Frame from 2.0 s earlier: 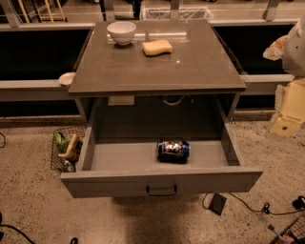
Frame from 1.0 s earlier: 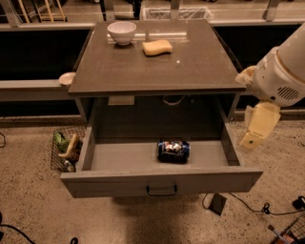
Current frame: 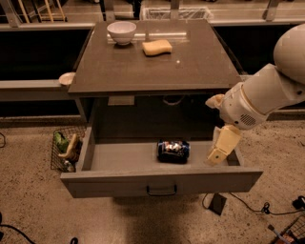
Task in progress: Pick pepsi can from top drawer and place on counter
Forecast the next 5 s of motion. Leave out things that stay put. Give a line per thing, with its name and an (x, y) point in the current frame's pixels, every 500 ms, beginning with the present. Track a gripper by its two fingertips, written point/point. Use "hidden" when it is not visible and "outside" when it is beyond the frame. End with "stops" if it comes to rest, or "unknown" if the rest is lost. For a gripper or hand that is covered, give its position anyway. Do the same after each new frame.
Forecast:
blue pepsi can: (173, 152) (173, 152) (173, 152) (173, 152) (173, 152) (173, 152) (173, 152) (174, 151) (174, 150) (181, 146) (190, 133)
robot gripper: (210, 163)/(206, 103) (203, 162)/(196, 106) (196, 162)/(188, 112) (189, 162)/(183, 117) (186, 160)/(182, 122) (181, 157)/(178, 129) (177, 158)/(174, 133) (176, 159)/(173, 137) (176, 156)/(173, 140) (183, 153)/(180, 137) (193, 142)/(189, 122)

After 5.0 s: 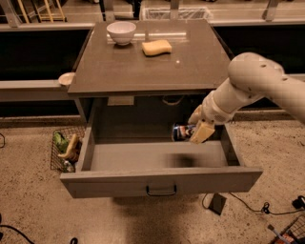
blue pepsi can: (190, 133) (201, 117) (205, 112) (201, 90) (198, 71) (196, 59) (196, 56) (196, 50) (199, 49) (202, 49) (203, 50)
robot gripper: (193, 142)/(189, 122) (204, 127)/(200, 105) (209, 122)/(204, 100) (203, 101)/(199, 78) (200, 82)/(197, 60) (198, 70)/(197, 48) (196, 66)/(199, 45) (196, 59)/(201, 41) (198, 57)/(204, 41) (199, 56)/(206, 42) (200, 57)/(207, 43)

